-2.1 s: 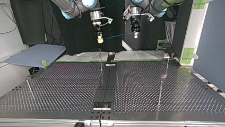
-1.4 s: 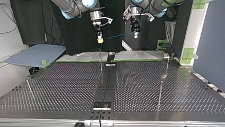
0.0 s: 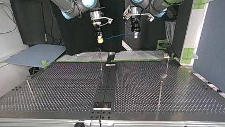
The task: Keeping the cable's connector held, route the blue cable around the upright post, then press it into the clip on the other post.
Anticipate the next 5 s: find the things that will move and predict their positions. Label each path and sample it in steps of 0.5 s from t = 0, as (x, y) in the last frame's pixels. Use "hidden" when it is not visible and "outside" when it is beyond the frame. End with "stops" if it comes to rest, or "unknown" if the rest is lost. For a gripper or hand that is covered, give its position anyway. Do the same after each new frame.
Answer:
blue cable: (131, 34) (131, 34) (131, 34) (131, 34) (131, 34) (131, 33) (132, 32) (131, 33) (135, 38) (138, 46) (142, 54)
robot's left gripper: (135, 37) (135, 37) (135, 37) (135, 37) (135, 37) (135, 34) (136, 32) (134, 33) (139, 38) (146, 48) (155, 59)
robot's right gripper: (101, 40) (101, 40) (101, 40) (101, 40) (101, 41) (101, 41) (101, 38) (102, 41) (107, 51) (110, 58) (111, 64)

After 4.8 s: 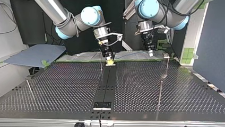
blue cable: (140, 51) (146, 58) (151, 63) (152, 68) (154, 73) (157, 78) (158, 82) (158, 85) (158, 84) (156, 80) (154, 78)
robot's left gripper: (151, 55) (164, 65) (177, 74) (178, 81) (181, 88) (181, 96) (192, 106) (183, 101) (179, 99) (176, 96) (175, 94)
robot's right gripper: (110, 61) (111, 67) (111, 75) (113, 83) (118, 84) (119, 88) (121, 95) (119, 107) (117, 107) (118, 93) (119, 80)

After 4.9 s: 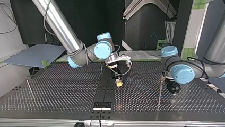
blue cable: (154, 79) (153, 76) (150, 74) (149, 72) (148, 71) (147, 71) (145, 69) (144, 68) (143, 68) (142, 68) (141, 68)
robot's left gripper: (175, 94) (174, 92) (166, 91) stops
robot's right gripper: (119, 82) (121, 73) (119, 68) (117, 62) (116, 55) (113, 49) (107, 43) (103, 42) (99, 40) (95, 41) (91, 41)

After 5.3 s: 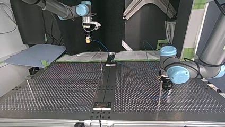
robot's left gripper: (166, 91) (166, 90) (166, 88) (164, 87) (167, 87) (169, 87) (170, 87) (169, 83) (170, 82) (169, 83) (168, 78)

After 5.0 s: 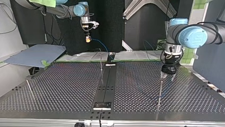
robot's left gripper: (168, 78) (170, 73) (175, 70) (182, 76) (174, 78) (167, 75) (174, 76) (177, 75) (176, 75) (161, 82) (145, 94)

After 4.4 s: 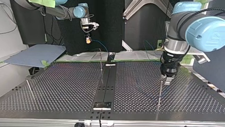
robot's left gripper: (166, 79) (149, 92) (133, 89) (137, 86) (138, 86) (140, 86) (141, 86) (139, 83) (138, 77) (136, 72) (134, 68)

